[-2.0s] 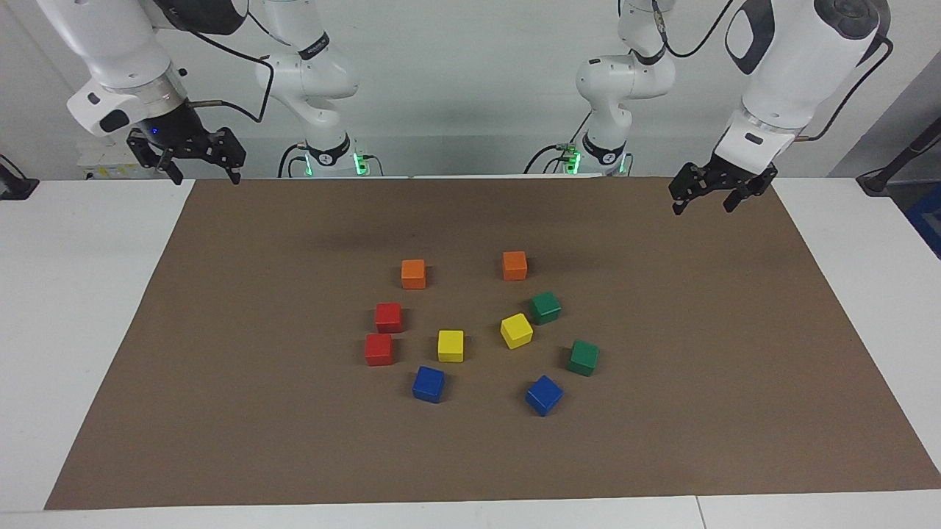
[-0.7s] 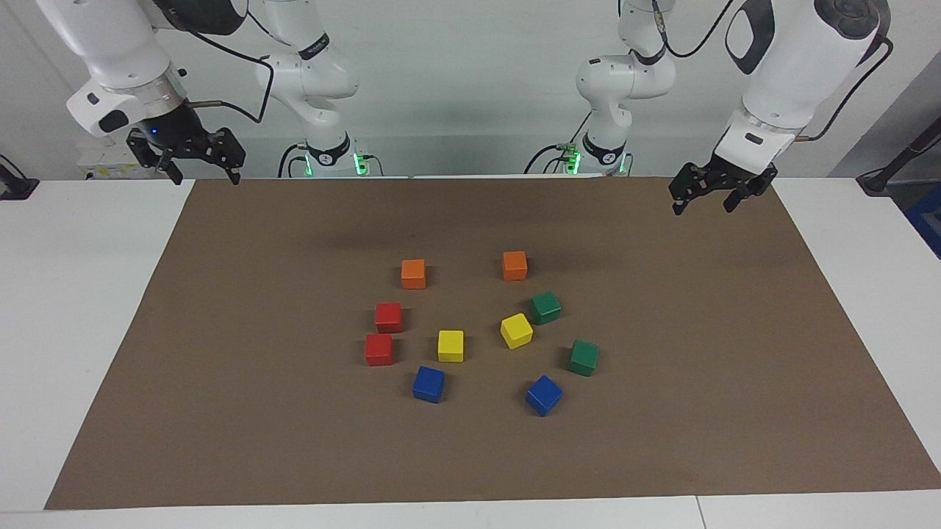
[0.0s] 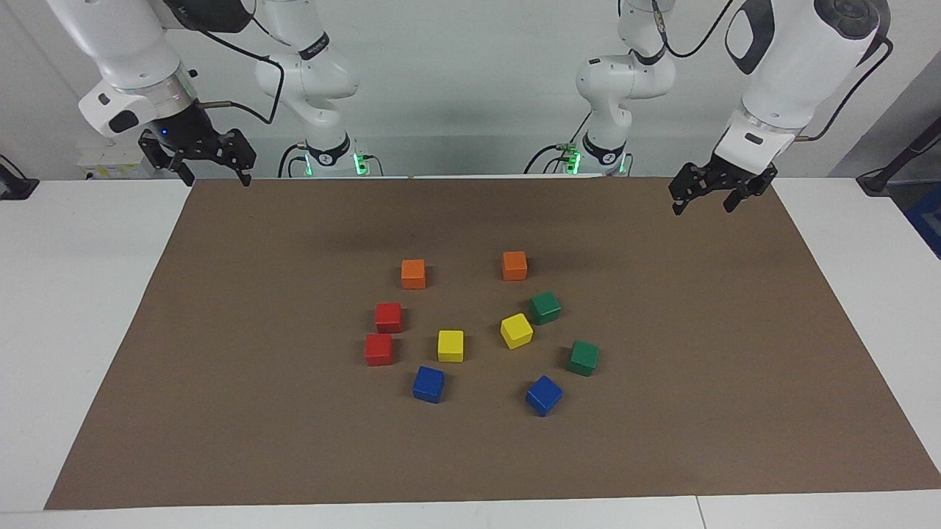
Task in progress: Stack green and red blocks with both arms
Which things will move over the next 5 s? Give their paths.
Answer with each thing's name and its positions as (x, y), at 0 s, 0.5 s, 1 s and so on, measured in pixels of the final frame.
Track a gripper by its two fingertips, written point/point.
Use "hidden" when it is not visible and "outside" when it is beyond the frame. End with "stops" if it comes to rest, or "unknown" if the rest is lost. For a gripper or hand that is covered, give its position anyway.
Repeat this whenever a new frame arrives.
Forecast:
robot's left gripper: (680, 211)/(727, 208) (681, 211)/(728, 208) (681, 211)/(726, 206) (637, 236)/(678, 223) (588, 313)/(619, 291) (587, 353)/(616, 325) (589, 371)/(612, 341) (579, 379)/(601, 347) (578, 380)/(599, 349) (576, 380)/(596, 349) (577, 376)/(590, 356)
robot's right gripper: (193, 182)/(245, 182) (213, 204)/(265, 204) (240, 237)/(292, 237) (267, 244)/(318, 245) (317, 255)/(366, 257) (330, 277)/(377, 279) (341, 283)/(386, 288) (349, 295)/(392, 300) (366, 298)/(408, 302) (367, 304)/(407, 307) (366, 306)/(406, 308)

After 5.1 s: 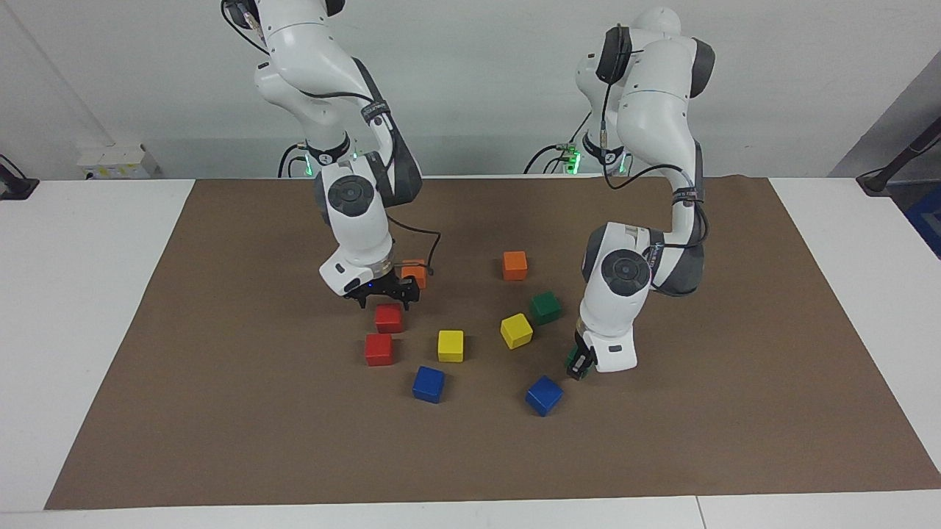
red block: (388, 317) (388, 317) (387, 317) (373, 314) (320, 307) (234, 307) (243, 310) (248, 316) stops
green block: (582, 360) (643, 349) (696, 320) (705, 321) (695, 324) stops
robot's left gripper: (578, 375)/(589, 357) (629, 365)/(648, 352) (682, 323)/(707, 321) (691, 329)/(715, 329) (683, 332)/(704, 331) (681, 334)/(703, 333) (679, 333)/(701, 332) (676, 332)/(709, 332) (687, 332)/(725, 325) (614, 330)/(650, 317) (540, 313)/(578, 300)
robot's right gripper: (365, 306)/(405, 308) (365, 310)/(404, 311) (369, 313)/(401, 314) (371, 307)/(394, 309) (298, 304)/(325, 304) (224, 302)/(250, 300) (234, 305)/(258, 303) (238, 310)/(262, 309) (239, 312)/(263, 311) (241, 315)/(265, 314) (235, 314)/(275, 313)

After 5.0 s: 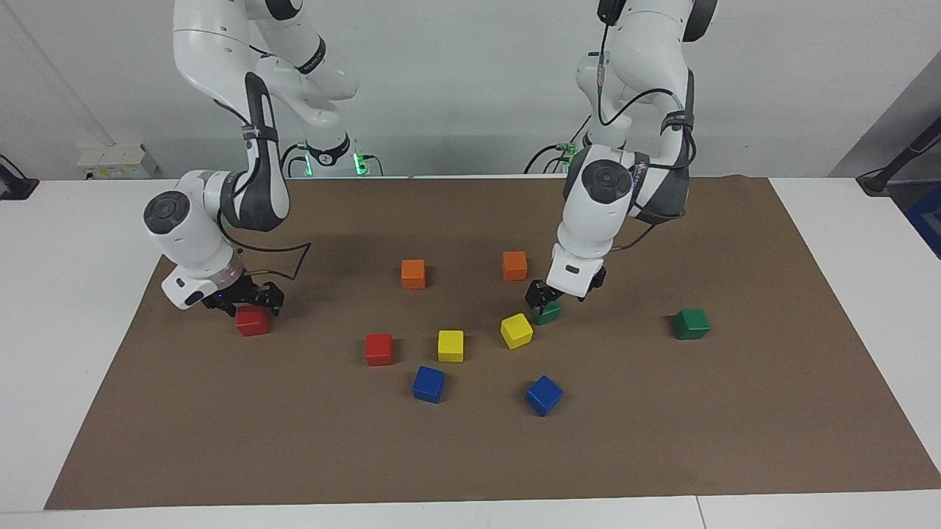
red block: (379, 350) (379, 350) (379, 350) (379, 350) (379, 350) (379, 350) (379, 350) (379, 350) (379, 350) (372, 349) (347, 346)
robot's left gripper: (540, 313)/(577, 300) (533, 310)/(569, 297) (531, 312)/(567, 299) (528, 314)/(561, 299) (524, 315)/(557, 301) (525, 318)/(558, 303) (526, 320)/(558, 306) (526, 321)/(559, 306) (526, 321)/(559, 306) (527, 320)/(553, 308) (524, 316)/(543, 309)
robot's right gripper: (235, 314)/(275, 313) (223, 309)/(266, 308) (229, 316)/(279, 315) (286, 337)/(336, 337) (346, 347)/(393, 347) (354, 356)/(399, 357) (356, 356)/(400, 357) (357, 355)/(399, 355) (358, 354)/(399, 355) (366, 355)/(390, 356) (337, 352)/(364, 354)

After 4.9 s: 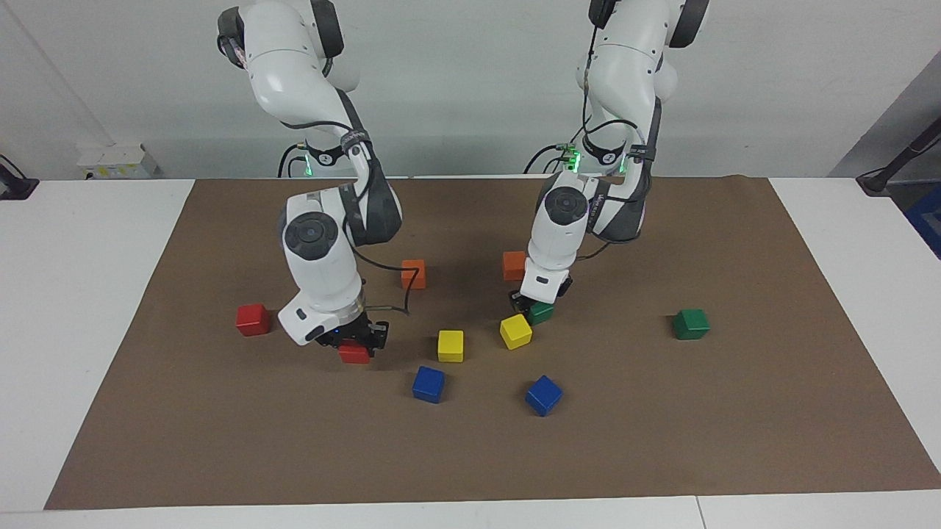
red block: (354, 347) (295, 335) (254, 314) (240, 304) stops
green block: (538, 309) (544, 308) (594, 294) (687, 285) (715, 294) (709, 313) stops
robot's left gripper: (523, 316)/(542, 309) (527, 316)/(546, 308) (577, 300)/(598, 294) (670, 289)/(693, 285) (698, 296)/(722, 294) (691, 317)/(713, 315) stops
robot's right gripper: (344, 352)/(370, 354) (285, 340)/(313, 340) (246, 317)/(273, 316) (232, 310)/(258, 307) stops

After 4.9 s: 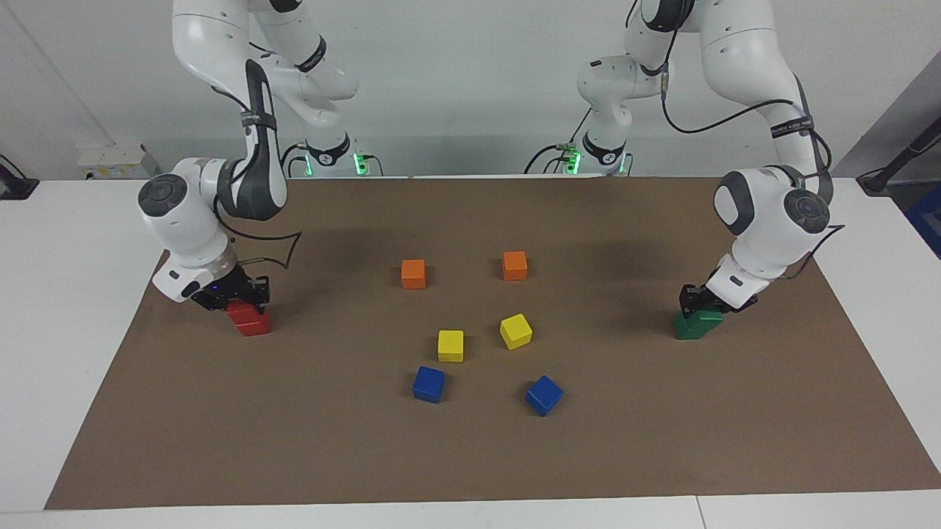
robot's left gripper: (687, 316)/(711, 317) (687, 316)/(711, 317) (686, 314)/(726, 316) (703, 282)/(747, 284) (713, 238)/(757, 234) (707, 238)/(751, 233) (699, 228)/(744, 225) (703, 226)/(748, 223) (703, 219)/(749, 217) stops
robot's right gripper: (235, 315)/(260, 312) (233, 315)/(263, 311) (225, 315)/(269, 309) (216, 319)/(260, 313) (198, 318)/(248, 312) (187, 296)/(242, 291) (189, 246)/(244, 243) (200, 229)/(255, 225) (226, 225)/(281, 219) (209, 221)/(264, 217) (204, 216)/(258, 213)

